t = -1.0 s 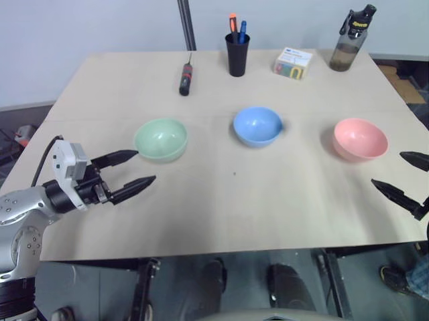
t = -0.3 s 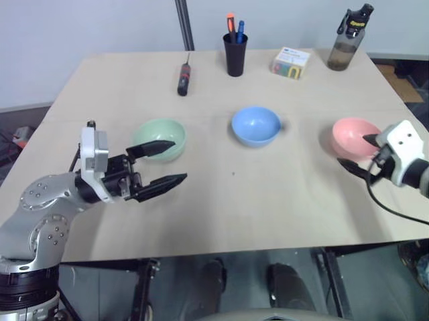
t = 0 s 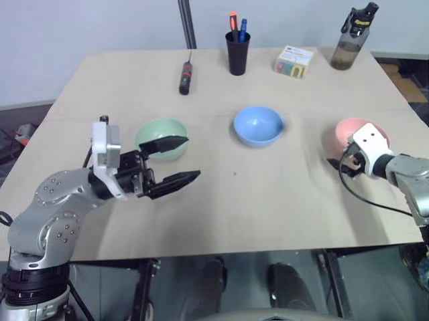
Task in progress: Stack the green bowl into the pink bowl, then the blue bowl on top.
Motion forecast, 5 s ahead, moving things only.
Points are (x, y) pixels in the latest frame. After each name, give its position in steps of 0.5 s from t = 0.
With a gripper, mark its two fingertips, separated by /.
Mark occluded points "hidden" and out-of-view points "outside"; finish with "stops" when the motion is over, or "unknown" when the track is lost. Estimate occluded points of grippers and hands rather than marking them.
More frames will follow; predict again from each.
pink bowl: (359, 139) (353, 135) (254, 165) (249, 162) (249, 162) (249, 162) (249, 162) (249, 162) (243, 162) stops
green bowl: (160, 140) (160, 140) (160, 140) (160, 140) (166, 138) (193, 129) (218, 121) (241, 150) (245, 161) (247, 161) (241, 160)
blue bowl: (257, 126) (257, 126) (254, 124) (252, 119) (252, 119) (252, 119) (252, 119) (252, 119) (246, 119) (249, 118) (256, 110)
left gripper: (189, 139)/(200, 172) (192, 139)/(208, 170) (181, 136)/(202, 160) (157, 132)/(184, 152) (160, 140)/(183, 159) (191, 142)/(204, 153) (220, 142)/(224, 147) (245, 151)/(243, 174) (219, 126)/(229, 155) (179, 154)/(195, 182) (153, 151)/(176, 177)
right gripper: (349, 142)/(326, 159) (334, 144)/(326, 149) (245, 181)/(237, 188) (249, 166)/(239, 188) (273, 140)/(256, 171) (299, 135)/(279, 166) (323, 128)/(298, 160) (328, 137)/(300, 169) (318, 132)/(298, 161) (269, 111)/(265, 142) (258, 130)/(256, 134)

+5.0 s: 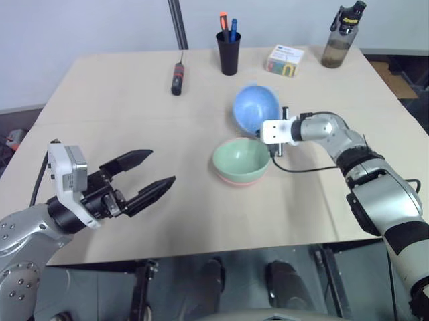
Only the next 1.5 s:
blue bowl: (256, 110) (263, 101) (248, 127) (245, 145)
left gripper: (153, 151)/(176, 177) (160, 143)/(181, 169) (170, 139)/(191, 165) (174, 138)/(194, 165)
right gripper: (258, 130)/(256, 134) (266, 123)/(263, 130) (263, 135)/(257, 154) (274, 135)/(265, 169)

